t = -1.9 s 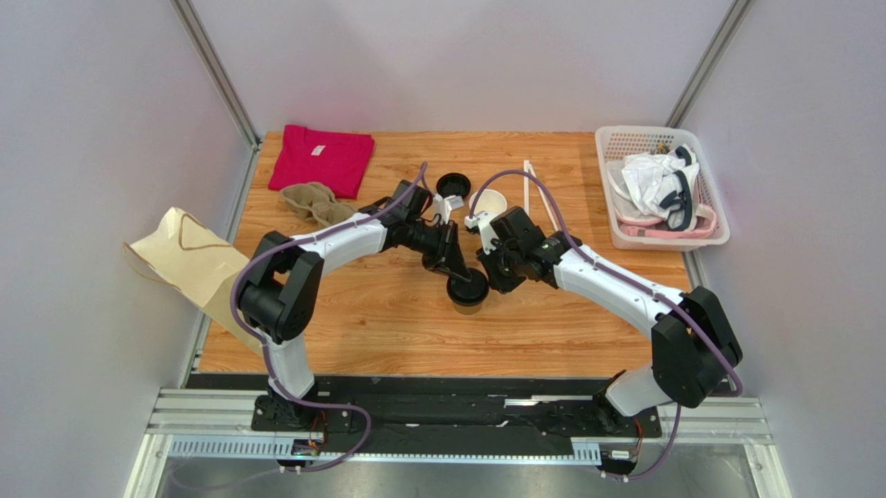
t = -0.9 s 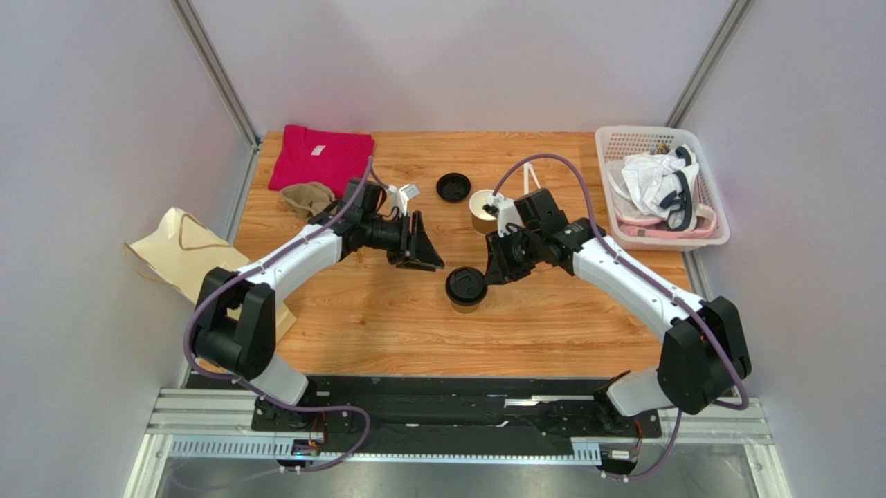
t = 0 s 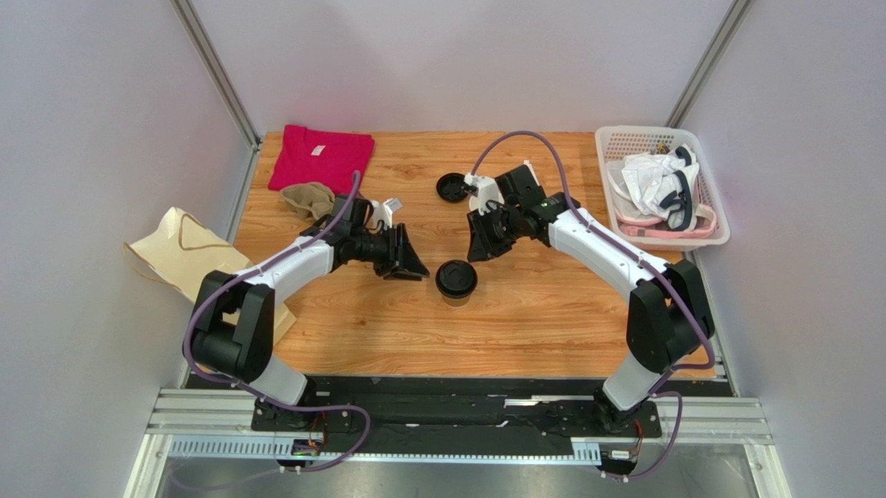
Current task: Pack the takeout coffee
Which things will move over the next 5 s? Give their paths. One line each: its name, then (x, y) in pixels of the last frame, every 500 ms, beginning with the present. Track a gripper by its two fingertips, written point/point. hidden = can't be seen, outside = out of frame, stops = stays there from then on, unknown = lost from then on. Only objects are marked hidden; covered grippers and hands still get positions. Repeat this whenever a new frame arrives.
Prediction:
robot's left gripper: (421, 277)/(428, 273) (423, 279)/(425, 277) (452, 292)/(454, 292) (449, 294)/(454, 291) (424, 276)/(430, 273) (437, 263)/(442, 263) (471, 270)/(474, 270) stops
robot's right gripper: (469, 259)/(472, 258) (481, 248)/(484, 247) (512, 291)/(514, 291) (508, 303)/(510, 303) (491, 280)/(492, 280) (496, 266)/(498, 266) (491, 264)/(493, 264) (496, 264)/(498, 264) (489, 268)/(491, 268) (493, 265)/(497, 265) (486, 271)/(490, 271)

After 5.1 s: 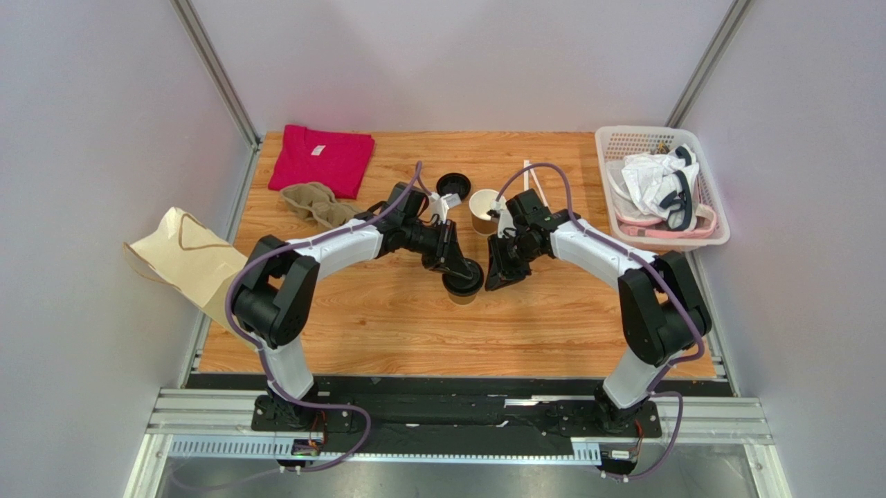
robot's left gripper: (469, 275)/(470, 275) (469, 275)/(470, 275) (467, 274)/(468, 274) (466, 269)/(471, 268) (445, 232)/(463, 244) (451, 250)/(469, 277) (456, 256)/(472, 283) stops
robot's right gripper: (487, 287)/(490, 287) (489, 246)/(493, 245) (480, 276)/(483, 276) (480, 258)/(486, 258) (503, 233)/(521, 233) (520, 226)/(553, 227) (525, 225)/(558, 228) stops

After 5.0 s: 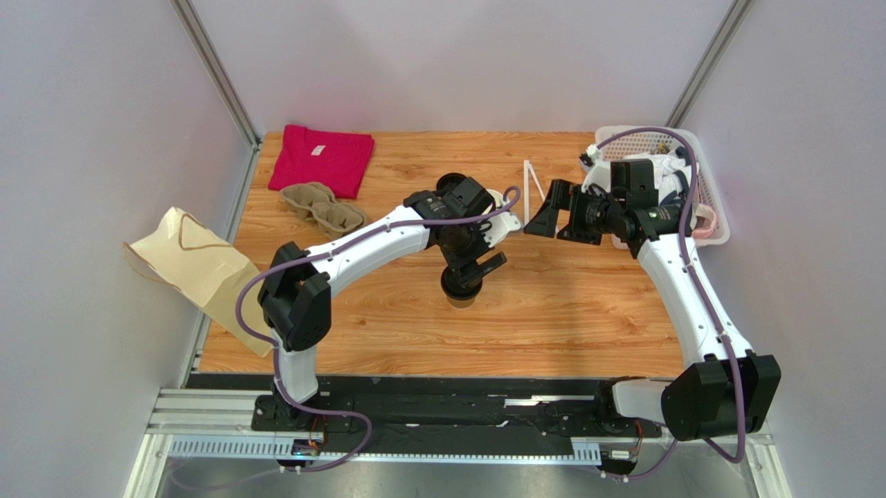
coffee cup with black lid: (461, 284) (461, 284) (461, 284) (460, 283) (424, 238) (390, 194) (390, 201) stops
robot's left gripper: (461, 257)/(476, 285) (459, 264)/(474, 292) (459, 264)/(472, 290) (459, 264)/(472, 291) (434, 241)/(448, 266) (387, 174)/(405, 194) (385, 183)/(403, 202) (379, 174)/(401, 197) (299, 129)/(336, 161) (220, 255)/(264, 282) (207, 264)/(245, 290)
robot's right gripper: (526, 229)/(558, 235) (526, 229)/(558, 235) (526, 228)/(558, 234) (526, 228)/(558, 234) (527, 228)/(558, 234) (528, 227)/(559, 233) (527, 227)/(558, 233) (526, 227)/(557, 233) (531, 228)/(563, 230) (543, 233)/(576, 231) (556, 227)/(589, 227)

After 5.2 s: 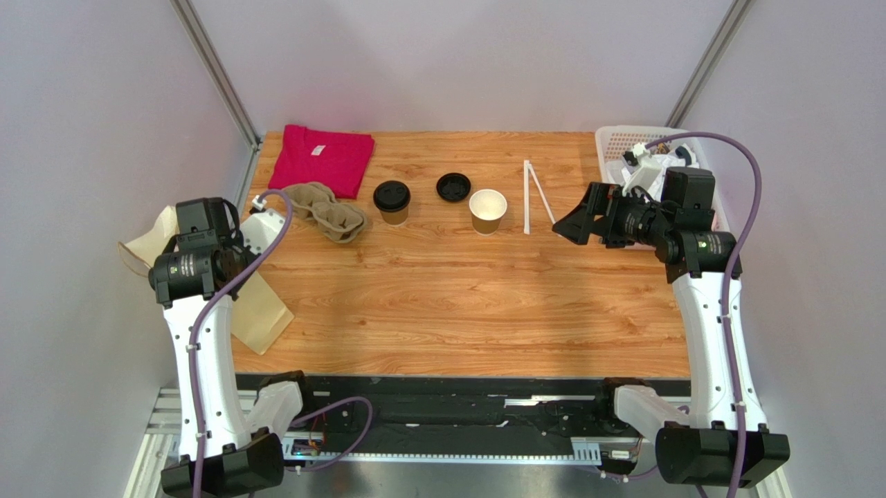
paper bag with handles: (208, 277) (242, 210) (355, 198) (430, 262) (463, 302) (491, 302) (491, 302) (491, 302) (493, 298) (491, 291) (487, 289)
robot's left gripper: (222, 278)/(228, 283) (222, 162)/(222, 162) (349, 178)/(349, 178) (417, 254)/(417, 254) (442, 298)/(442, 298) (452, 300)/(449, 328) (454, 244)/(456, 294) (356, 178)/(383, 196) (305, 211)/(334, 211) (265, 194)/(294, 188) (262, 174)/(285, 175)
robot's right gripper: (555, 226)/(587, 227) (556, 224)/(588, 226) (559, 221)/(591, 224) (566, 204)/(600, 202) (572, 200)/(607, 196) (571, 201)/(602, 193) (558, 243)/(584, 227) (537, 247)/(557, 233) (536, 246)/(537, 245) (528, 235)/(528, 235) (527, 237)/(527, 237)

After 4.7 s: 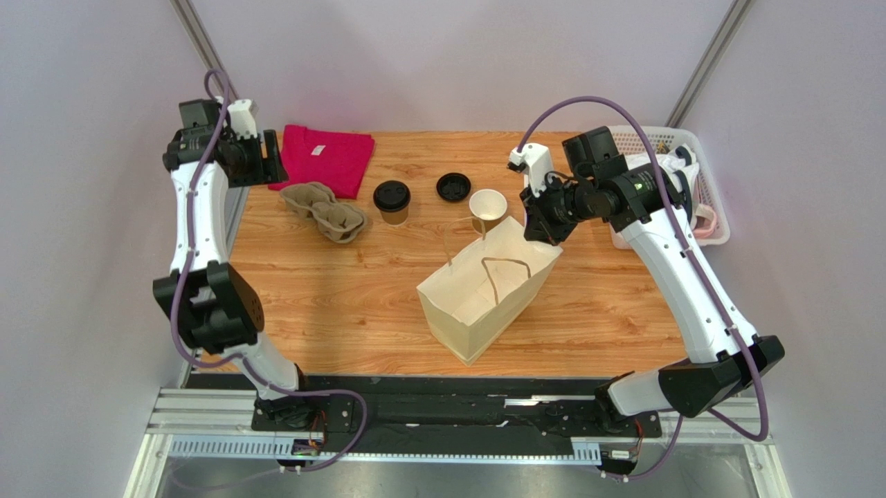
paper bag with handles: (487, 289) (487, 289) (487, 289) (486, 290) (486, 291) (486, 292) (486, 292) (483, 291) (484, 303) (474, 307) (463, 298)
pulp cup carrier: (323, 209) (323, 209) (325, 210) (325, 213) (328, 214) (328, 214) (326, 206) (322, 178) (344, 191) (416, 208) (484, 225)
robot's left gripper: (258, 182)/(287, 178) (266, 178)/(287, 180) (280, 184)/(294, 186) (285, 188)/(299, 190) (285, 187)/(301, 190) (291, 190)/(303, 193) (303, 193)/(303, 193) (295, 154)/(295, 154) (310, 123)/(310, 123) (351, 150)/(351, 150) (478, 179)/(478, 179)
robot's right gripper: (527, 236)/(527, 236) (527, 237)/(527, 237) (527, 238)/(527, 238) (526, 238)/(526, 238) (526, 238)/(526, 238) (525, 239)/(525, 239) (525, 239)/(525, 239) (524, 240)/(524, 240) (519, 242)/(519, 242) (503, 255)/(503, 255) (500, 251)/(500, 251)

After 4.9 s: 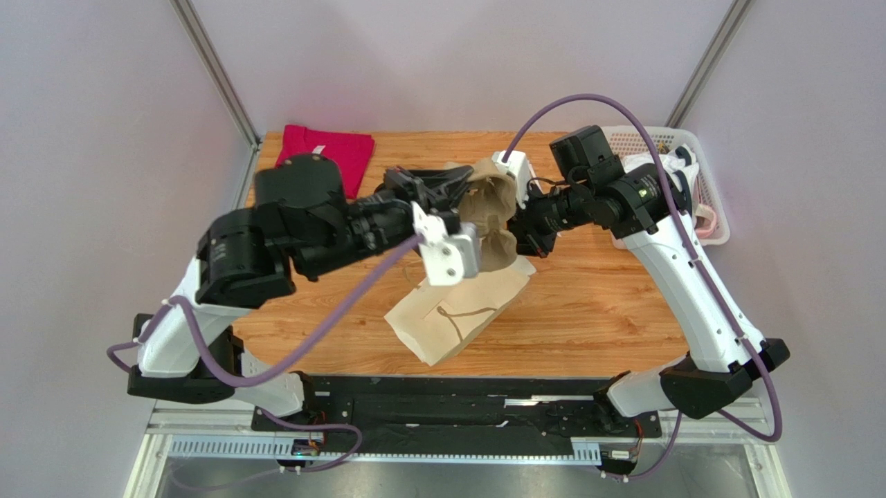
paper bag with handles: (461, 302) (475, 282) (459, 288) (436, 310) (434, 305) (447, 293) (451, 304) stops
pulp cup carrier: (483, 217) (486, 264) (480, 268) (453, 268) (450, 281) (451, 280) (451, 282) (451, 282) (441, 235) (377, 179) (354, 297)
robot's left gripper: (473, 174)/(473, 174) (479, 226)/(479, 226) (494, 256)/(494, 256) (446, 229)/(446, 229) (457, 266)/(457, 266) (450, 252)/(450, 252) (455, 258)/(455, 258) (457, 259)/(457, 259) (454, 217)/(454, 217) (322, 123)/(322, 123) (337, 255)/(337, 255)
robot's right gripper: (500, 251)/(500, 251) (498, 246)/(498, 246) (460, 254)/(460, 254) (454, 260)/(454, 260) (448, 254)/(448, 250) (460, 252)/(467, 225) (482, 249)/(497, 216) (489, 263)/(498, 243) (490, 252)/(490, 252) stops

